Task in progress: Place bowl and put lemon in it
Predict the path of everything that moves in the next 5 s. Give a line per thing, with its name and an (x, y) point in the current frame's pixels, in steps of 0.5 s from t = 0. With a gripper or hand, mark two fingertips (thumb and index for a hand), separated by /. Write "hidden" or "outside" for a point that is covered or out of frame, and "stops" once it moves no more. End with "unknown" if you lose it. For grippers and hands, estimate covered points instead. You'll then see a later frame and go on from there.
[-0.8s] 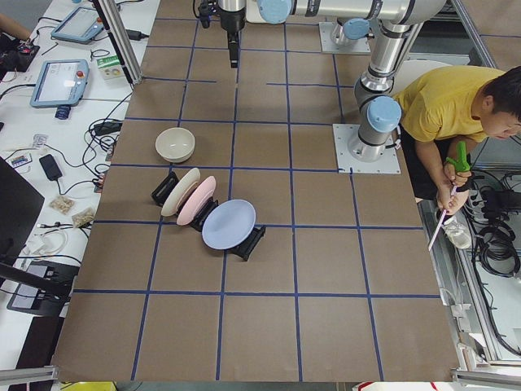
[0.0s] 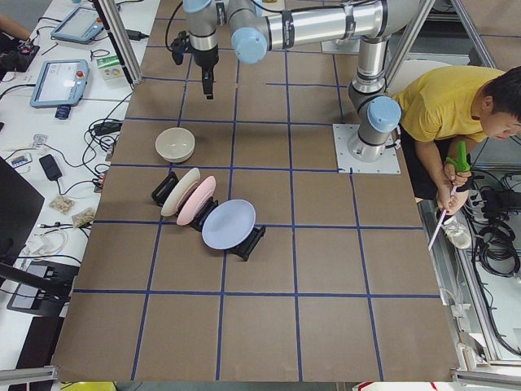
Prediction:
cream bowl: (175, 144) (175, 144) (175, 144) (175, 144) (178, 144) (180, 142) (187, 129) (193, 116) (205, 97) (225, 76) (233, 73)
left gripper: (210, 99)/(208, 95) (193, 130)/(191, 126) (178, 158)/(176, 154) (176, 167)/(173, 160) (177, 163)/(176, 158) (179, 158)/(178, 155) (185, 145)/(184, 142) (192, 131)/(191, 128) (206, 111)/(205, 109) (229, 88)/(227, 85) (238, 84)/(237, 80)

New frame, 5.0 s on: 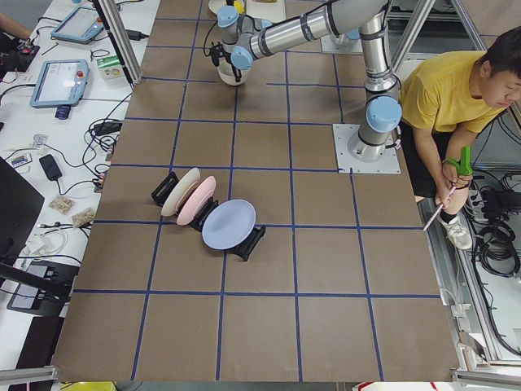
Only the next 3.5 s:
yellow lemon: (236, 7) (233, 28) (229, 50) (230, 64) (233, 71) stops
green-handled reacher stick: (453, 187) (451, 181) (450, 175) stops
left gripper: (239, 83)/(238, 80) (238, 83)/(237, 79) (237, 83)/(236, 79) (239, 77)/(238, 72) (243, 66)/(243, 62) (246, 62)/(245, 58) stops
right gripper: (236, 11)/(236, 5) (233, 33)/(233, 26) (230, 54)/(229, 47) (230, 68)/(230, 61) (233, 75)/(233, 68) (237, 70)/(236, 63) (240, 56)/(240, 50) (244, 42)/(244, 37)
hand on the left: (448, 198)/(444, 205) (446, 192)/(442, 200) (445, 186)/(440, 194) stops
hand on the right: (454, 174)/(470, 177) (453, 169)/(468, 173) (452, 164)/(467, 169) stops

